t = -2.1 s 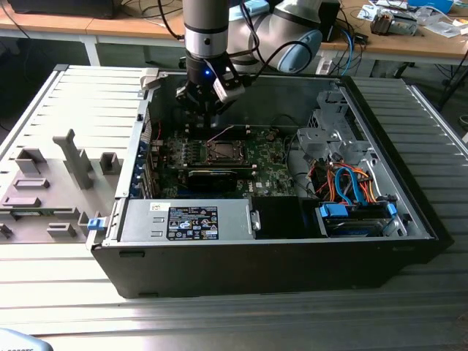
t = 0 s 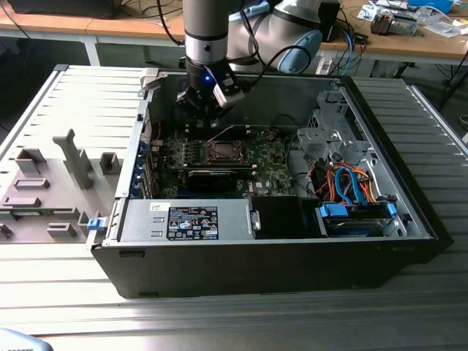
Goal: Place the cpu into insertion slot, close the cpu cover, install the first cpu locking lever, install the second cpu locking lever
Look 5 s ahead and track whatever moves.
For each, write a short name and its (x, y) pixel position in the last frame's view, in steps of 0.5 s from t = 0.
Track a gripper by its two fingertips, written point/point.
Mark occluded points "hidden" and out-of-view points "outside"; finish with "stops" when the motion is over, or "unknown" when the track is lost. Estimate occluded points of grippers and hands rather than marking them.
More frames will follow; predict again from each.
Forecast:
gripper: (208, 133)/(208, 133) (208, 134)/(208, 134) (208, 135)/(208, 135) (208, 137)/(208, 137) (211, 137)/(211, 137) (214, 138)/(214, 138) (219, 139)/(219, 139) (224, 140)/(224, 140) (228, 140)/(228, 141) (232, 141)/(232, 141) (235, 141)/(234, 141)

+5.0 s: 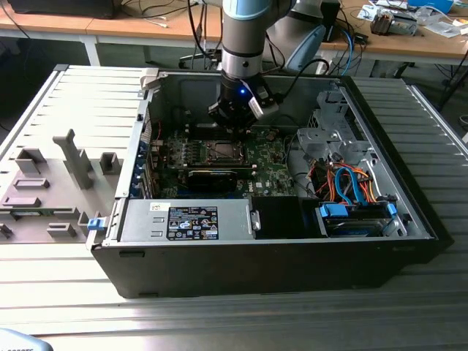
gripper: (235, 141)/(234, 141) (235, 140)/(234, 140) (235, 136)/(235, 136) (235, 141)/(235, 141) (236, 149)/(236, 149) (237, 151)/(236, 151) (237, 143)/(237, 143) (238, 137)/(238, 137) (238, 137)/(238, 137) (238, 136)/(238, 136) (238, 145)/(238, 145)

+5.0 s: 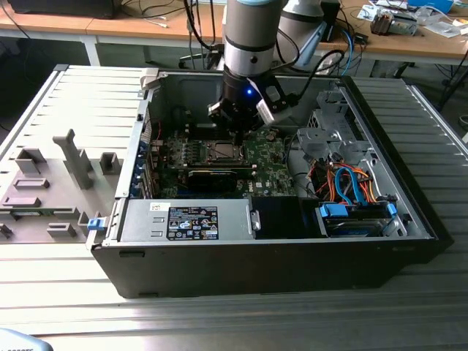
gripper: (238, 145)/(238, 145) (237, 148)/(237, 148) (231, 150)/(231, 150) (226, 156)/(225, 156) (221, 159)/(221, 159) (216, 161)/(215, 161) (210, 165)/(210, 165) (208, 165)/(207, 165) (207, 164)/(207, 164) stops

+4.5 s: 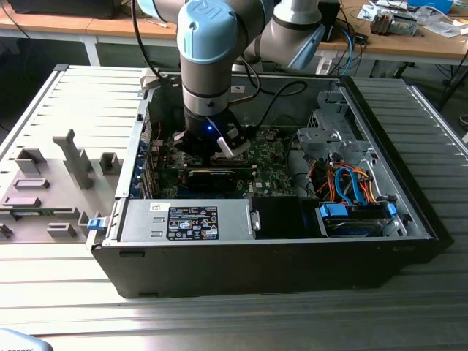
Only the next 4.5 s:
gripper: (207, 164)/(207, 164) (207, 160)/(207, 161) (212, 159)/(212, 159) (221, 158)/(220, 158) (224, 157)/(224, 157) (227, 152)/(227, 152) (227, 152)/(227, 152) (228, 147)/(227, 147) (228, 142)/(228, 142) (228, 141)/(228, 141)

